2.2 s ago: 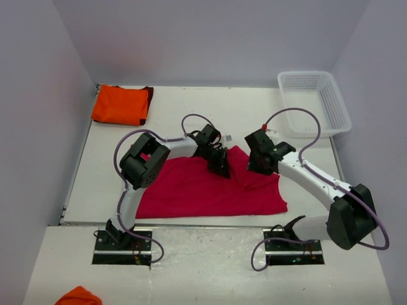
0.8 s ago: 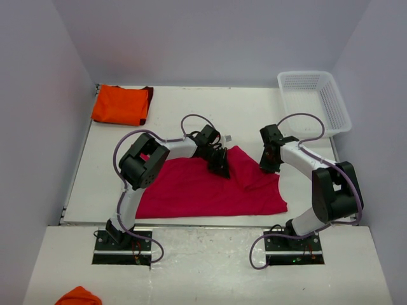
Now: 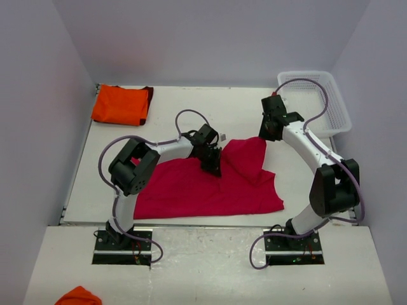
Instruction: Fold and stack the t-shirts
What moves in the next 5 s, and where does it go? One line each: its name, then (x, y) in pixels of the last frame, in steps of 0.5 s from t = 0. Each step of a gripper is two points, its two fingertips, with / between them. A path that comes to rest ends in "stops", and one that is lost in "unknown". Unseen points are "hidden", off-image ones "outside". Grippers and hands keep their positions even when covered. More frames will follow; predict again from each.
crimson t-shirt: (207, 182) (207, 178) (206, 176) (205, 175) (205, 175) (205, 175) (204, 174) (204, 173) (204, 171) (204, 165) (204, 166)
robot's left gripper: (221, 176)/(221, 176) (213, 163)/(214, 163) (161, 137)/(165, 137) (137, 140)/(143, 139) (122, 144)/(130, 141) (127, 148)/(133, 146) (129, 147)/(133, 145) (131, 145)/(131, 145) (131, 146)/(131, 146) (127, 139)/(127, 139) (126, 139)/(126, 139)
robot's right gripper: (266, 138)/(266, 138) (267, 123)/(267, 123) (266, 108)/(266, 108) (264, 110)/(264, 110) (263, 111)/(263, 111) (262, 111)/(262, 111) (262, 111)/(262, 111) (262, 111)/(262, 111) (269, 104)/(269, 104) (270, 98)/(270, 98) (270, 106)/(270, 106)

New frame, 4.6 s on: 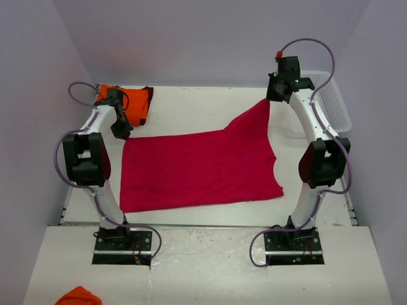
crimson t-shirt: (204, 165) (204, 166) (204, 168) (202, 170) (201, 175) (201, 178) (201, 180) stops
robot's left gripper: (127, 139)/(127, 139) (126, 139)/(126, 139) (125, 145)/(125, 145) (124, 150)/(124, 150) (123, 157)/(123, 157) (124, 162)/(124, 162) (122, 167)/(122, 167) (124, 181)/(124, 181) (131, 183)/(132, 182) (123, 172)/(133, 166) (127, 177)/(134, 174)
robot's right gripper: (270, 98)/(270, 98) (270, 106)/(270, 106) (273, 113)/(273, 113) (273, 120)/(273, 120) (274, 138)/(274, 138) (277, 150)/(277, 150) (279, 161)/(279, 161) (277, 169)/(277, 169) (277, 170)/(277, 170) (276, 171)/(276, 171) (272, 171)/(272, 171)

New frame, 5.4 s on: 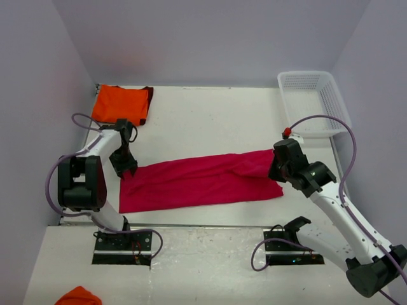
crimson t-shirt: (201, 182) (201, 182) (201, 182) (201, 182) (199, 180) (198, 179) (197, 179) (194, 178) (191, 177) stops
robot's left gripper: (125, 179)/(132, 176) (122, 174)/(128, 171) (125, 175)/(129, 173) (128, 173)/(128, 173) (125, 163)/(125, 163) (128, 161)/(128, 161) (123, 165)/(123, 165) (119, 152)/(122, 150) (121, 152)/(125, 150) (126, 141)/(131, 139) (151, 155)/(156, 154)
robot's right gripper: (270, 172)/(270, 172) (269, 172)/(269, 172) (269, 172)/(269, 172) (268, 173)/(268, 173) (267, 174)/(267, 174) (267, 174)/(267, 174) (267, 174)/(267, 174) (266, 175)/(266, 175) (257, 180)/(259, 181) (240, 194)/(255, 195) (226, 167)/(236, 167)

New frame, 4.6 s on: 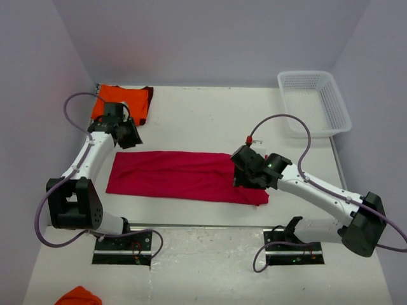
crimson t-shirt: (189, 177) (189, 177) (189, 177) (189, 177) (189, 177) (189, 177) (189, 177) (190, 175) (193, 162) (180, 151) (179, 151)
robot's left gripper: (136, 144)/(142, 142) (152, 155)/(156, 154) (154, 156)/(159, 154) (154, 156)/(159, 155) (154, 156)/(159, 155) (155, 154)/(160, 153) (225, 159)/(225, 159) (240, 171)/(240, 171) (240, 144)/(240, 144) (205, 91)/(205, 91) (154, 70)/(154, 70)
robot's right gripper: (238, 183)/(253, 184) (226, 169)/(235, 169) (233, 164)/(241, 164) (233, 166)/(235, 166) (232, 169)/(232, 169) (210, 194)/(225, 191) (247, 168)/(247, 168) (262, 171)/(262, 171) (252, 177)/(252, 177) (232, 183)/(234, 183) (166, 164)/(166, 164)

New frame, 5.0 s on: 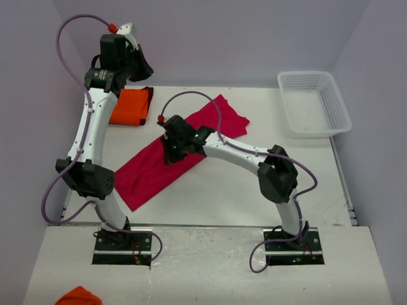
crimson t-shirt: (179, 151) (179, 151) (179, 151) (183, 152) (200, 152) (211, 158) (212, 158) (212, 158) (212, 158) (206, 151) (203, 148)
robot's left gripper: (154, 70)/(154, 70) (153, 100)/(153, 100) (154, 105)/(154, 105) (156, 104)/(156, 104) (167, 120)/(167, 120) (197, 139)/(198, 139) (204, 140)/(205, 140) (206, 116)/(206, 116) (204, 133)/(204, 133) (199, 125)/(199, 125) (196, 122)/(196, 122)
robot's right gripper: (166, 164)/(166, 164) (152, 185)/(152, 185) (158, 192)/(158, 192) (170, 194)/(170, 194) (207, 188)/(207, 188) (233, 199)/(233, 199) (247, 186)/(247, 186) (238, 181)/(238, 181) (228, 192)/(228, 192) (219, 194)/(219, 194) (209, 197)/(209, 197)

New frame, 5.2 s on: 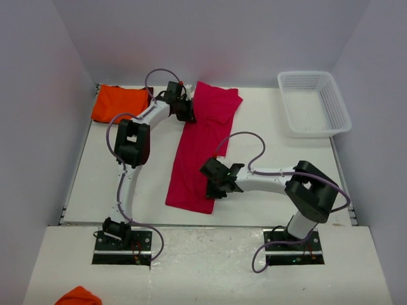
robot's left gripper: (196, 122)/(196, 122) (195, 124)/(195, 124) (187, 127)/(192, 126) (189, 124)/(193, 124) (191, 184)/(197, 185) (194, 209)/(203, 211) (187, 209)/(195, 211) (190, 211)/(196, 213) (194, 213)/(195, 213) stops
robot's right gripper: (209, 197)/(209, 197) (227, 198)/(227, 198) (222, 191)/(223, 191) (228, 182)/(237, 183) (234, 196)/(242, 196) (222, 203)/(230, 203) (220, 204)/(228, 204) (220, 204)/(227, 204) (220, 204)/(227, 204) (219, 203)/(226, 203) (219, 203)/(223, 203)

